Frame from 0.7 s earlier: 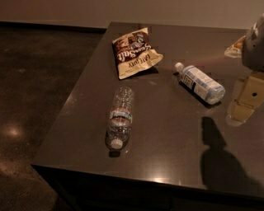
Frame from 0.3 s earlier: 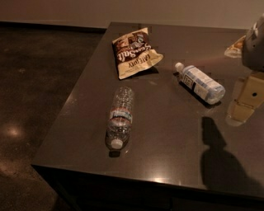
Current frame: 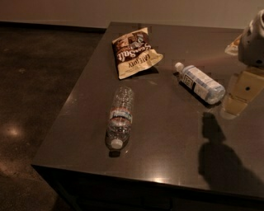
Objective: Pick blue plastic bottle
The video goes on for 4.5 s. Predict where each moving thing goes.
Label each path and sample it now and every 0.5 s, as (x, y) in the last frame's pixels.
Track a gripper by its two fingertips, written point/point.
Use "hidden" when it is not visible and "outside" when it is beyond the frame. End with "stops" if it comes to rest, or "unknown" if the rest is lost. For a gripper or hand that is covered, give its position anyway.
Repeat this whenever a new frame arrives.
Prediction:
blue plastic bottle: (201, 84) (201, 84) (201, 84) (201, 84) (201, 84) (201, 84) (201, 84) (196, 79) (192, 75) (189, 73)
robot gripper: (227, 117)/(226, 52) (214, 101)/(217, 64) (203, 94)/(210, 70) (194, 92)/(206, 72) (191, 93)/(205, 75) (193, 95)/(206, 78) (197, 93)/(205, 82) (193, 89)/(201, 78) (189, 85)/(197, 73) (187, 82)/(194, 70)

